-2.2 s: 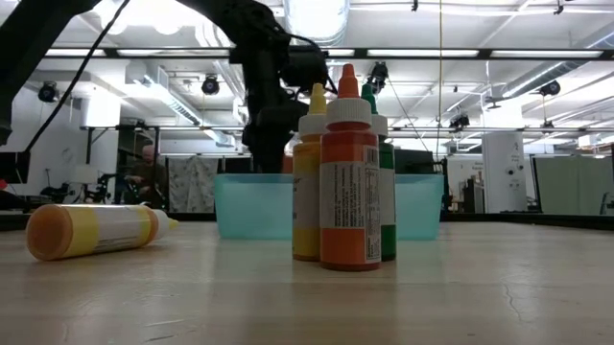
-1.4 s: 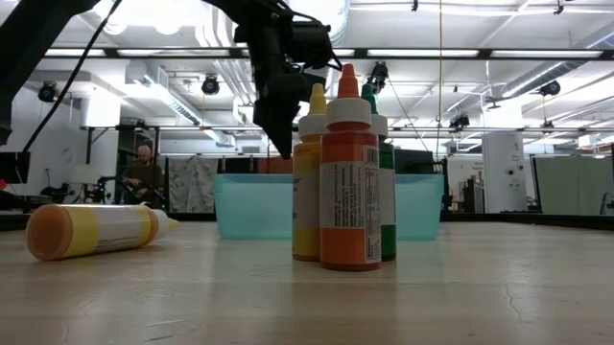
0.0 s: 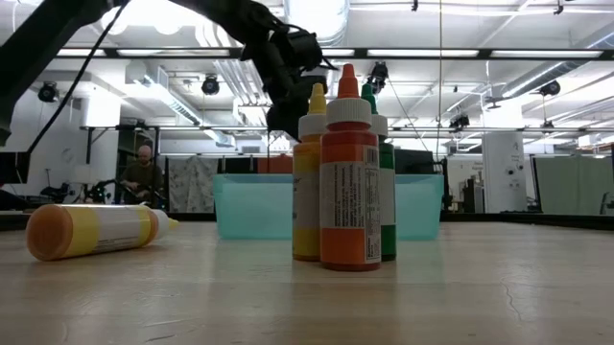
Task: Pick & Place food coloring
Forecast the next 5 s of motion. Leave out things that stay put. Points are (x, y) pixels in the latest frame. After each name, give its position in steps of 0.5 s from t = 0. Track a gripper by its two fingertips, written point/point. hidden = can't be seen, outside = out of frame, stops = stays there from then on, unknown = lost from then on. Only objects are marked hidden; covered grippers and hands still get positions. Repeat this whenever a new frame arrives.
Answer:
robot's left gripper: (308, 145)/(308, 145) (314, 153)/(314, 153) (310, 154)/(315, 150) (315, 144)/(320, 139) (318, 171)/(321, 169) (324, 184)/(327, 182) (321, 178)/(324, 176) (318, 176)/(323, 175) (321, 182)/(326, 181) (318, 189)/(323, 188) (322, 189)/(326, 187)

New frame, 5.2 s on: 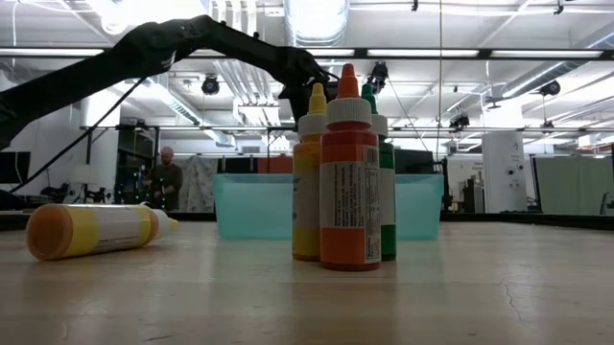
robot's left gripper: (323, 189)/(327, 188) (322, 199)/(325, 198) (323, 202)/(327, 201) (322, 208)/(325, 208) (324, 207)/(328, 207) (324, 207)/(326, 207) (324, 208)/(325, 208) (319, 193)/(320, 192) (317, 161)/(317, 161) (315, 149)/(316, 148) (317, 127)/(317, 126)

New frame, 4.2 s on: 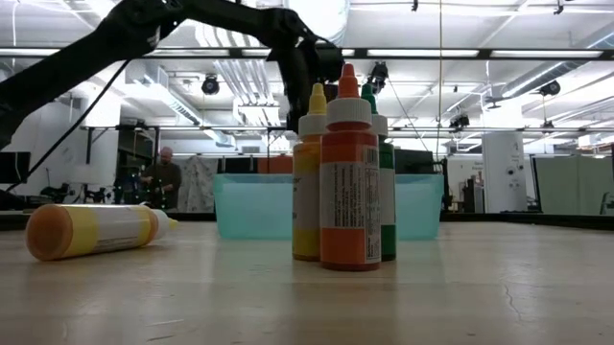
robot's left gripper: (315, 152)/(316, 151) (318, 143)/(318, 141) (311, 128)/(311, 126) (294, 145)/(295, 144) (291, 166)/(291, 165) (281, 185)/(281, 185) (282, 197)/(283, 197) (282, 199)/(282, 199) (282, 200)/(282, 199) (282, 200)/(282, 200) (279, 205)/(279, 205)

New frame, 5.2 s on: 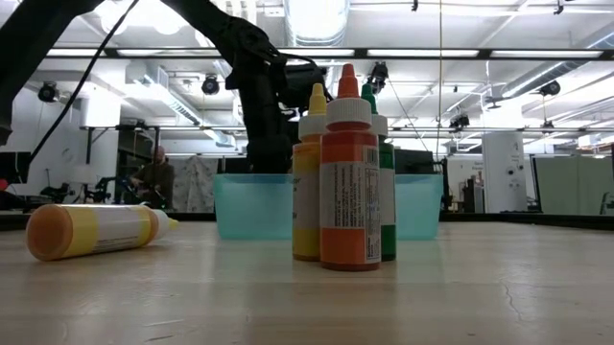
robot's left gripper: (279, 205)/(279, 205) (279, 205)/(279, 205) (279, 204)/(278, 204) (280, 194)/(280, 194) (296, 173)/(296, 173) (305, 163)/(305, 163) (313, 149)/(313, 149) (320, 137)/(320, 137) (323, 108)/(323, 108) (301, 103)/(301, 103) (289, 90)/(289, 90)

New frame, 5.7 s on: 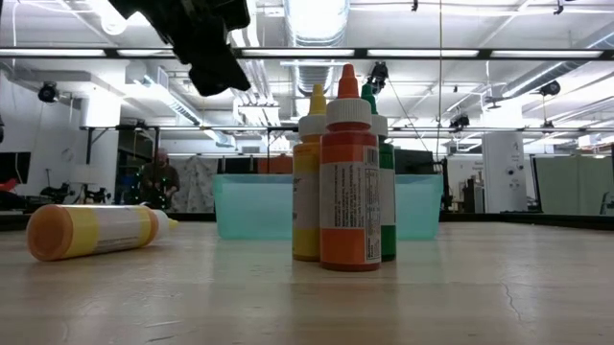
robot's left gripper: (245, 80)/(245, 80) (229, 77)/(229, 77) (221, 71)/(221, 71) (214, 74)/(213, 69) (169, 110)/(175, 91) (170, 124)/(187, 109) (146, 116)/(164, 105) (101, 104)/(123, 93) (74, 103)/(100, 93) (59, 114)/(81, 104) (97, 121)/(119, 106)

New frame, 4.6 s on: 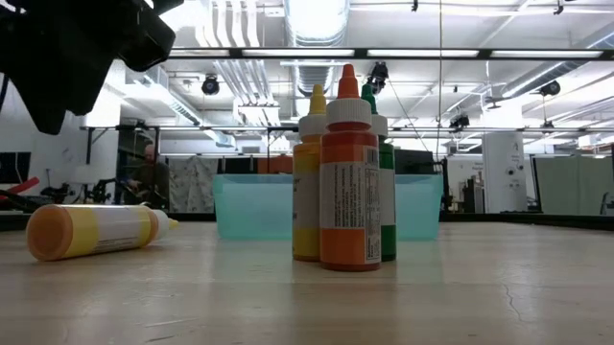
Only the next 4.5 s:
robot's left gripper: (54, 116)/(76, 105) (104, 123)/(125, 107) (116, 125)/(137, 110) (106, 142)/(133, 127) (89, 161)/(135, 139) (79, 208)/(129, 199) (78, 225)/(132, 220) (78, 224)/(115, 223) (79, 226)/(106, 226) (75, 198)/(101, 197)

